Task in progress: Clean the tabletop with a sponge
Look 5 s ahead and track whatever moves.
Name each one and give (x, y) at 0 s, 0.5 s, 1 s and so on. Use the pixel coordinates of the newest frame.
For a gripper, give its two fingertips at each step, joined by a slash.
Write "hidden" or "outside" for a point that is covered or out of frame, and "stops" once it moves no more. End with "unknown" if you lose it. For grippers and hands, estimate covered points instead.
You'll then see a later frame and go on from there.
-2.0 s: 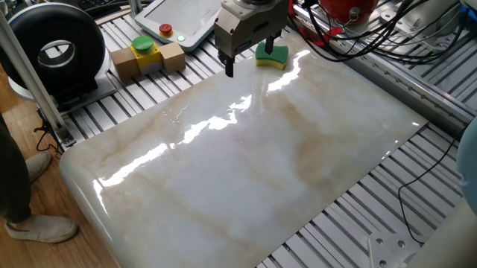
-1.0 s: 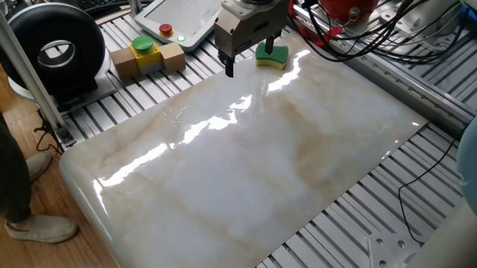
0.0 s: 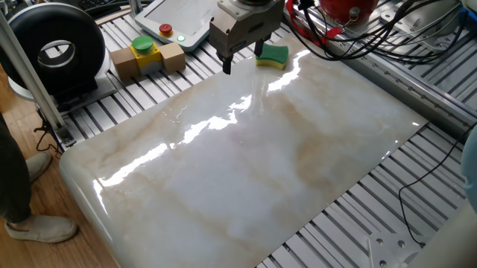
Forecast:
gripper: (241, 64)/(244, 62) (241, 64)/(243, 62) (242, 64)/(244, 63) (242, 65)/(244, 64) (244, 66)/(247, 65) (249, 67)/(252, 66) (251, 68)/(253, 67) stops

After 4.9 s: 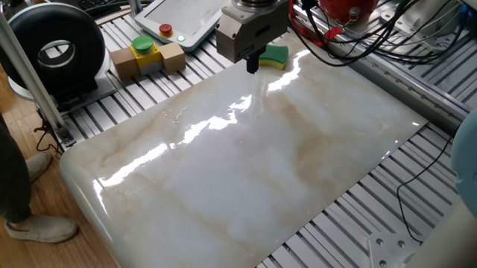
gripper: (253, 71)/(255, 70) (250, 70)/(252, 68) (247, 67)/(249, 65) (237, 71)/(239, 69) (237, 72)/(238, 71) (234, 72)/(235, 70) (243, 56)/(244, 54) (253, 49)/(254, 48) (256, 52)/(257, 51) (255, 53)/(256, 52) (259, 50)/(259, 49)

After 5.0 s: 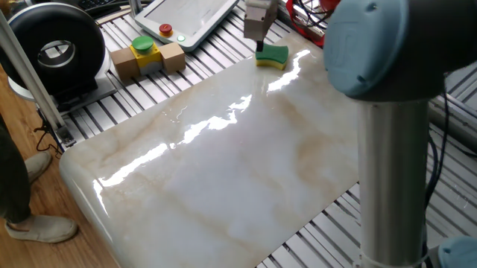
gripper: (258, 51)/(258, 50) (266, 44)/(268, 40) (259, 52)/(266, 36) (262, 56)/(269, 39) (269, 63)/(275, 45) (270, 65)/(275, 47) (267, 65)/(273, 47) (267, 65)/(273, 48) (268, 63)/(272, 50) (268, 61)/(271, 53) (270, 57)/(270, 56)

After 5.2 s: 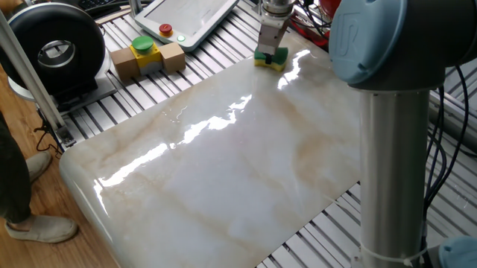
green and yellow sponge: (271, 57) (271, 56) (271, 55) (267, 56) (260, 59) (252, 63) (247, 65) (241, 68) (233, 72) (231, 74) (230, 75)
gripper: (269, 57)/(270, 56) (269, 55)/(270, 54) (269, 55)/(270, 53) (265, 55)/(266, 53) (256, 59)/(257, 58) (249, 62)/(251, 61) (244, 65)/(246, 63) (238, 67)/(240, 66) (233, 70)/(234, 69) (231, 73)/(232, 72) (230, 74)/(231, 73)

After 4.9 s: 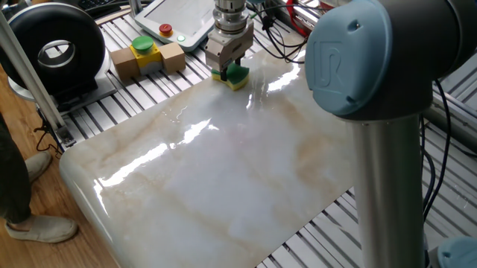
green and yellow sponge: (230, 75) (229, 76) (228, 78) (226, 79) (224, 80) (223, 81) (222, 79) (221, 77) (219, 75) (221, 78) (221, 79)
gripper: (230, 74)/(232, 73) (229, 75)/(230, 74) (227, 77)/(228, 76) (225, 79)/(227, 77) (223, 80)/(225, 79) (222, 80)/(223, 79) (221, 79)/(222, 77) (219, 74)/(221, 72) (219, 75)/(220, 73) (221, 79)/(222, 77) (221, 80)/(223, 79)

